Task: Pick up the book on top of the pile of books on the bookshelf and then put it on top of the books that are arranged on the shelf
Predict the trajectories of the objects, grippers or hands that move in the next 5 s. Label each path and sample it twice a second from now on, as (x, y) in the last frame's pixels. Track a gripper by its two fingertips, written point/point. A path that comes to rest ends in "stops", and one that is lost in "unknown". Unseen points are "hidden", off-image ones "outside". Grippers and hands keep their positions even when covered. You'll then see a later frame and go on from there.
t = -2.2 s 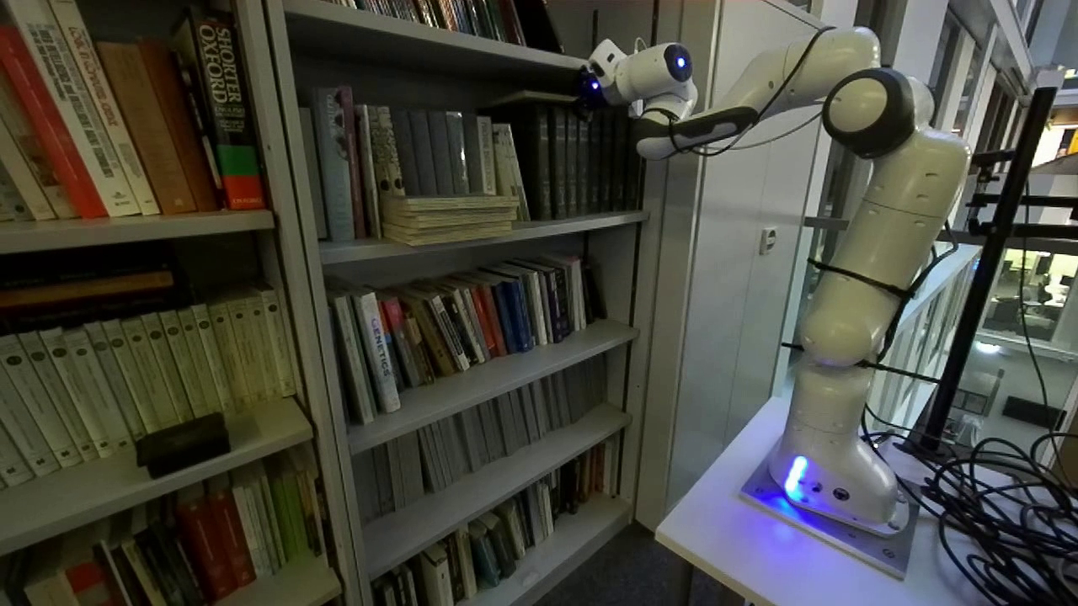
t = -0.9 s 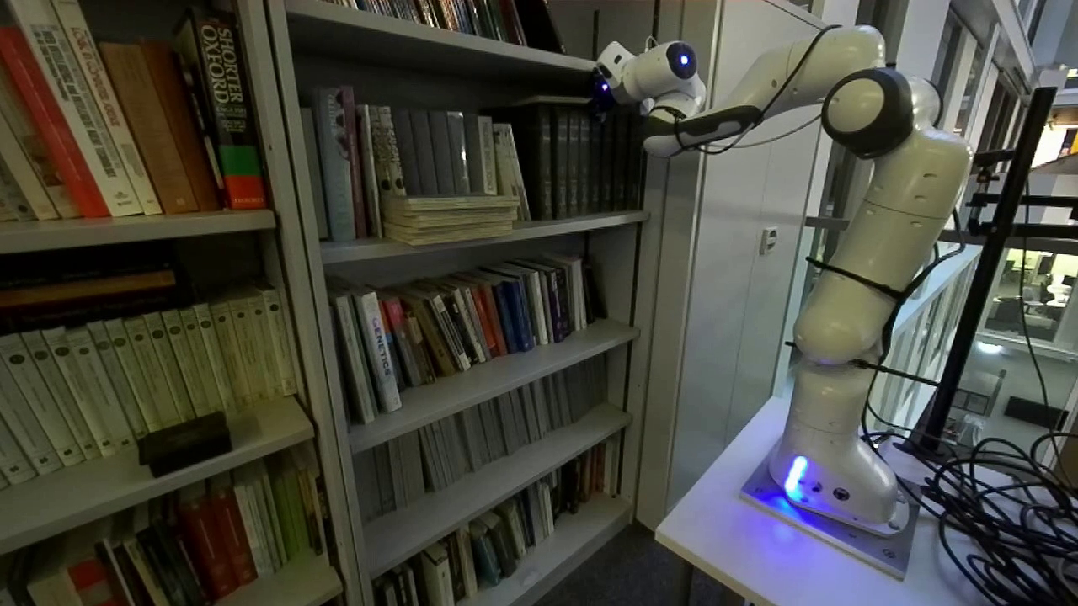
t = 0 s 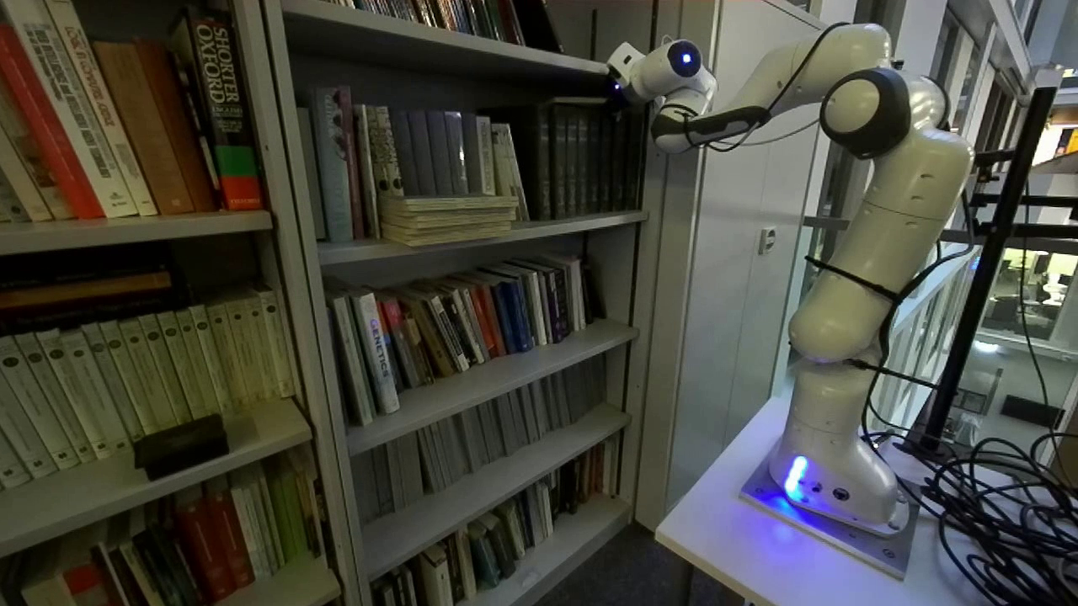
gripper: (598, 100)/(598, 104) (597, 100)/(597, 105) (595, 100)/(595, 105) (595, 99)/(595, 104) (595, 99)/(595, 104) (583, 100)/(583, 105) (572, 97)/(573, 110) (571, 92)/(573, 124) (571, 92)/(572, 126) (573, 93)/(574, 126) (587, 96)/(590, 129)

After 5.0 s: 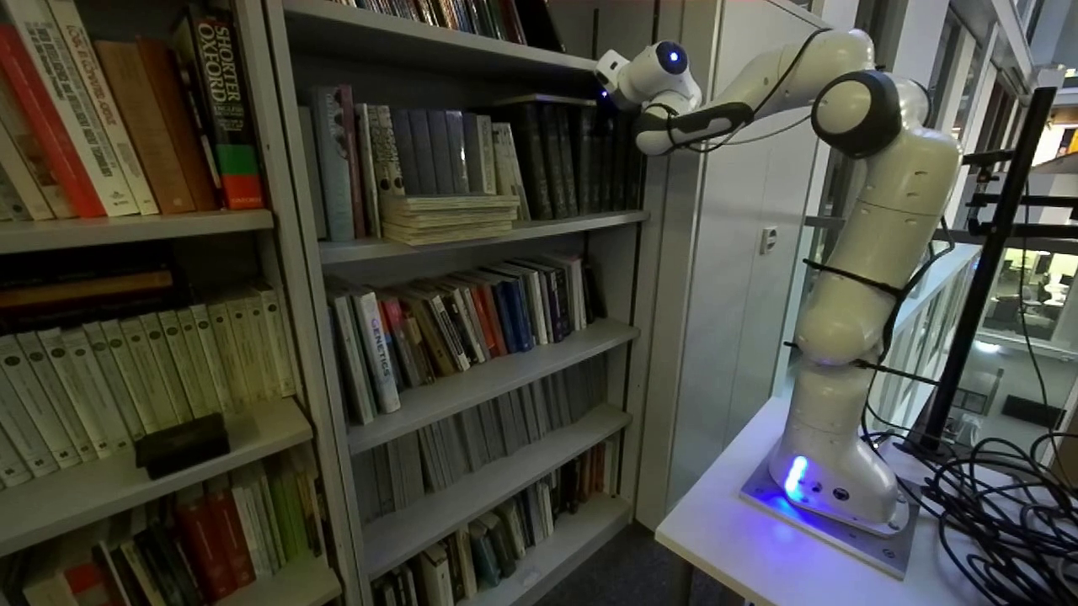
gripper: (587, 96)/(590, 129) (592, 96)/(596, 129) (593, 97)/(596, 131) (601, 105)/(603, 138) (597, 113)/(598, 147) (593, 102)/(594, 134) (590, 111)/(590, 122) (584, 104)/(584, 104) (583, 101)/(583, 101) (579, 104)/(579, 104) (575, 104)/(575, 105)

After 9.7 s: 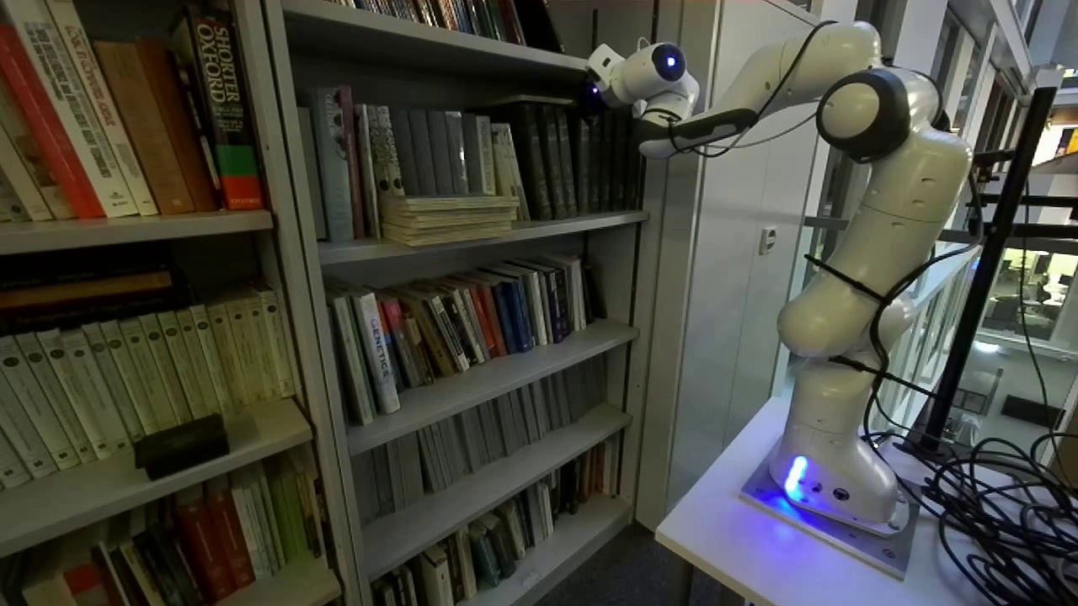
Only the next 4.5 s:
gripper: (572, 106)/(572, 106) (587, 124)/(587, 124) (614, 177)/(615, 179) (662, 170)/(662, 170) (648, 199)/(648, 199) (638, 205)/(638, 205) (647, 208)/(647, 208) (644, 208)/(648, 209) (640, 197)/(657, 202) (647, 197)/(670, 203)

